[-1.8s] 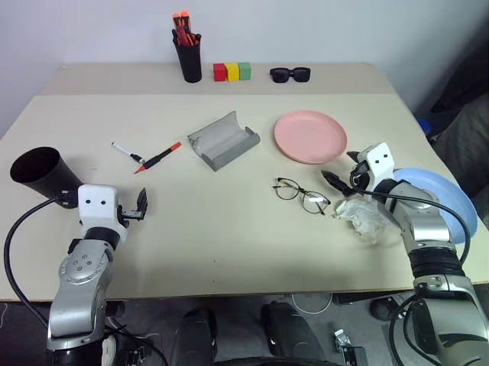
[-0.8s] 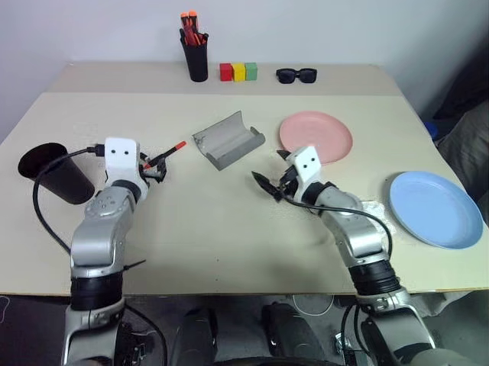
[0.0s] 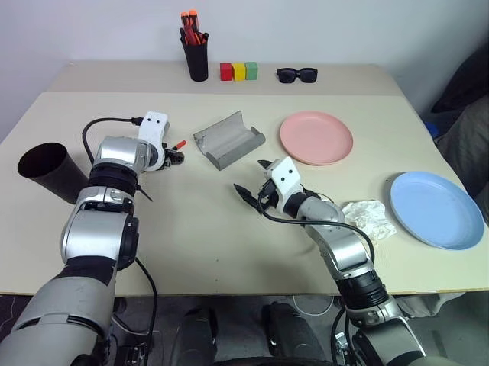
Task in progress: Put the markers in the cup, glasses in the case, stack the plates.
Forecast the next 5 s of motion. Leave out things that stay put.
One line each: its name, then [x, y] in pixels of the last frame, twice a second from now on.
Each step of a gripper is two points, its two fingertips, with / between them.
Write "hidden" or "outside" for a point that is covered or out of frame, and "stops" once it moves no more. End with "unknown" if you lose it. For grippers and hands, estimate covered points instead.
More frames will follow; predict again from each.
red and black marker: [163, 156] hidden hidden [18, 120] [27, 129] [41, 145] [55, 161] [55, 161] [55, 161] [64, 157] [66, 156]
white marker with black cap: hidden hidden [138, 149] [138, 149] hidden hidden hidden hidden [100, 66] hidden [56, 138]
left gripper: [155, 155]/[168, 158] [78, 135]/[85, 136] [0, 116]/[2, 114] [15, 125]/[20, 123] [48, 132]/[57, 130] [91, 143]/[104, 141] [133, 153]/[151, 153] [123, 122]/[132, 121] [105, 82]/[110, 81] [15, 115]/[20, 113] [8, 143]/[31, 133]
right gripper: [233, 184]/[258, 160] [220, 184]/[244, 159] [207, 185]/[231, 159] [206, 187]/[229, 160] [208, 188]/[231, 161] [211, 189]/[234, 163] [215, 191]/[237, 165] [212, 188]/[234, 163] [208, 185]/[231, 159] [199, 190]/[220, 161] [198, 191]/[219, 162]

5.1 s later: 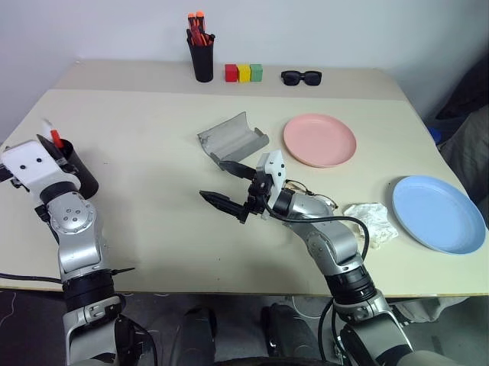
gray glasses case: [234, 141] [234, 141] [235, 141] [237, 145] [226, 172] [219, 191] [219, 193] [219, 194] [219, 195] [215, 196] [214, 197]
round thin-framed eyeglasses: [308, 197] [309, 199] [309, 199] [309, 199] [309, 199] [309, 199] [310, 198] [313, 194] [294, 184] [233, 177] [222, 195]
left gripper: [9, 147]/[37, 135] [47, 100]/[90, 96] [196, 134]/[227, 147] [235, 152]/[247, 160] [225, 186]/[231, 192] [217, 193]/[224, 208] [215, 183]/[225, 205] [207, 199]/[219, 220] [190, 194]/[204, 216] [152, 202]/[171, 218] [150, 206]/[169, 223]
right gripper: [199, 191]/[219, 162] [211, 189]/[231, 162] [285, 173]/[310, 146] [313, 187]/[342, 162] [309, 199]/[337, 174] [302, 199]/[326, 172] [307, 195]/[325, 174] [315, 194]/[324, 185] [297, 183]/[302, 178] [234, 172]/[235, 168] [225, 191]/[226, 186]

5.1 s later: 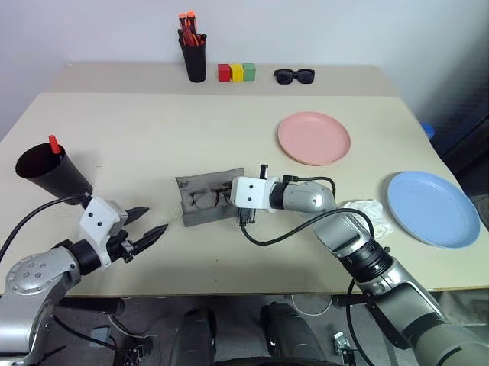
gray glasses case: [214, 197] [219, 196] [219, 196] [221, 204] stops
pink plate: [315, 138] [319, 140] [319, 140] [319, 140] [319, 139] [322, 136] [357, 135] [448, 174] [437, 205] [443, 209] [447, 213]
crumpled white tissue: [367, 220] [371, 223] [371, 223] [371, 223] [371, 223] [371, 223] [371, 223] [370, 222] [367, 219] [375, 219] [432, 176]
left gripper: [150, 207]/[169, 224] [161, 176]/[172, 182] [202, 152]/[206, 154] [209, 181]/[212, 185] [215, 191]/[218, 195] [222, 181]/[226, 184] [227, 181]/[230, 185] [244, 183]/[247, 188] [247, 186]/[249, 191] [241, 191]/[244, 194] [244, 190]/[246, 194]
right gripper: [223, 195]/[225, 190] [231, 185]/[235, 161] [280, 212]/[293, 195] [283, 203]/[296, 188] [291, 185]/[303, 171] [311, 164]/[317, 153] [347, 167]/[350, 161] [428, 203]/[436, 192] [397, 217]/[416, 193] [367, 225]/[379, 210] [426, 182]/[432, 176]

